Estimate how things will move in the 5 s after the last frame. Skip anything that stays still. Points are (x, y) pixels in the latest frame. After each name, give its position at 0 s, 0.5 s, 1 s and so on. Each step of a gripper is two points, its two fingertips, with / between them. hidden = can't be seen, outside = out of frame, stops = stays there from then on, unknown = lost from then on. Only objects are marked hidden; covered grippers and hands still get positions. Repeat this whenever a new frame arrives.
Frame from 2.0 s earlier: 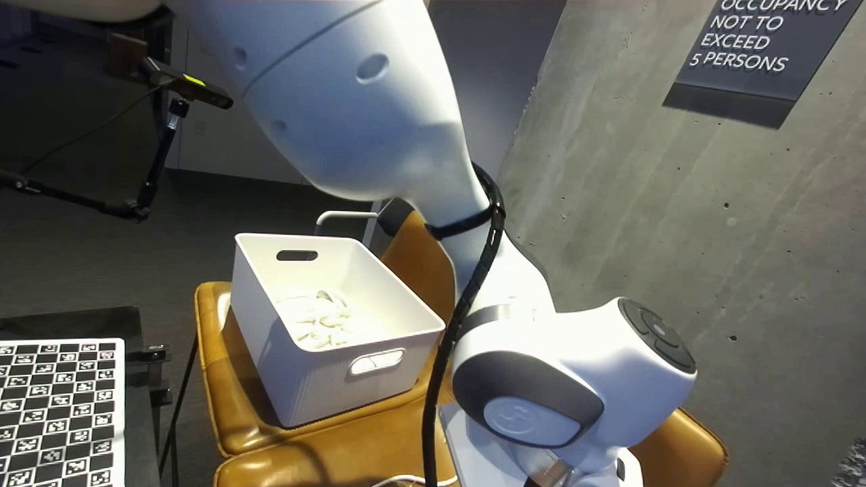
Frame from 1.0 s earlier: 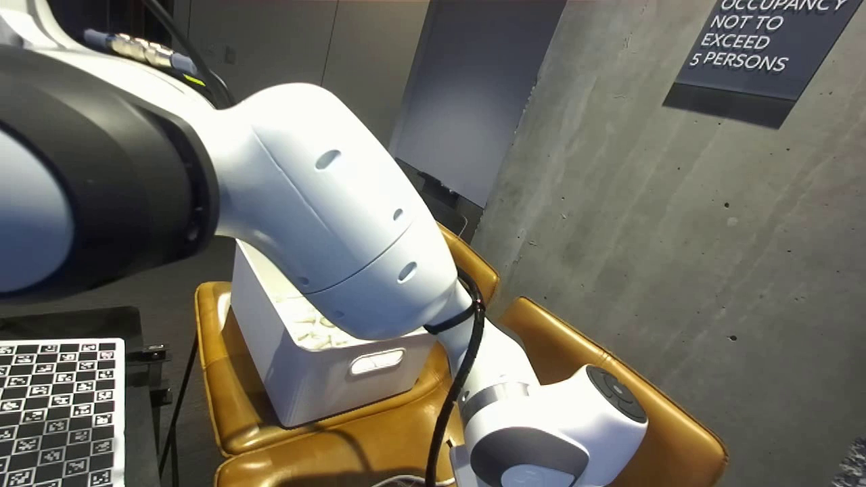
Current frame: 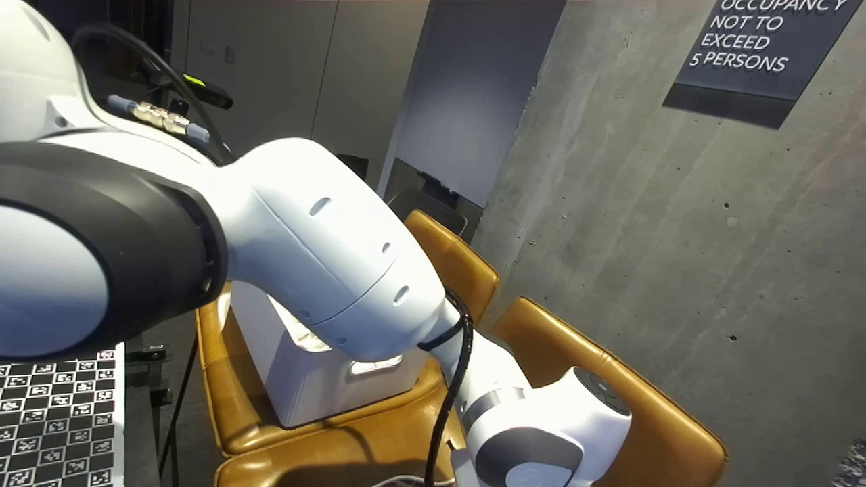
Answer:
long white rope: (422, 483) (457, 474) (492, 466) (500, 432) (491, 380) (481, 328) (442, 245) (391, 209) (354, 213) (276, 243) (228, 262)
gripper: outside outside outside (550, 354)/(550, 354) (537, 271)/(537, 271) (523, 235)/(523, 235) (474, 125)/(474, 125) (398, 109)/(398, 109) (369, 171)/(369, 171) (269, 206)/(269, 206) (170, 246)/(170, 246)

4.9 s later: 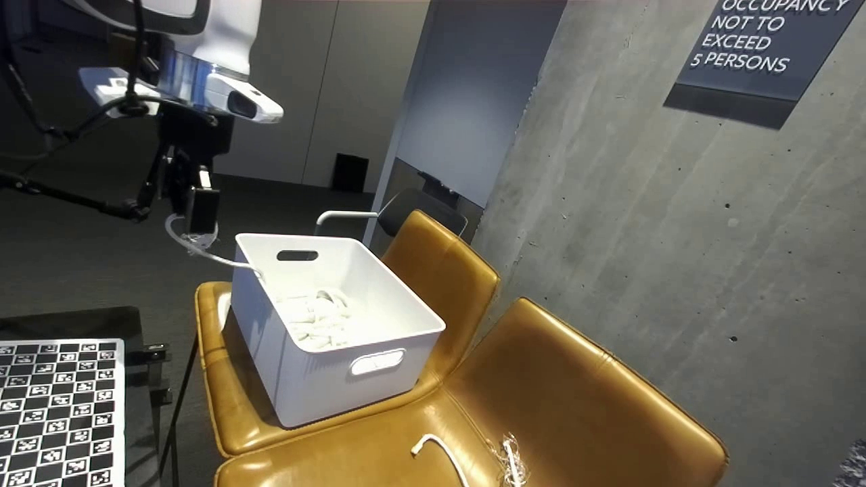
long white rope: (221, 258) (250, 270) (310, 260) (317, 310) (318, 321) stops
gripper: (182, 237)/(182, 237) (240, 236)/(240, 236) (340, 222)/(339, 221) (370, 254)/(356, 237) (446, 322)/(419, 278) (505, 453)/(476, 389) outside/(499, 461) outside/(498, 476) outside outside outside

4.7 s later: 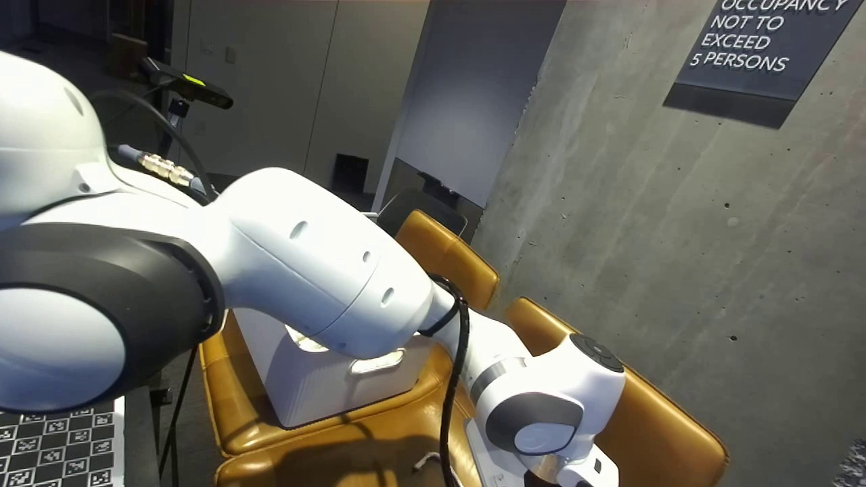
short frayed white rope: (467, 480) (472, 437) (478, 394) (481, 352) (444, 308) (375, 273) (325, 254) (274, 253) (254, 266) (285, 273) (309, 321)
gripper: outside outside (552, 403)/(547, 398) (517, 341)/(512, 336) (480, 297)/(475, 293) (414, 260)/(409, 255) (355, 234)/(350, 230) (289, 235)/(283, 232) (260, 252)/(255, 250) (307, 247)/(302, 245) (333, 286)/(315, 276)

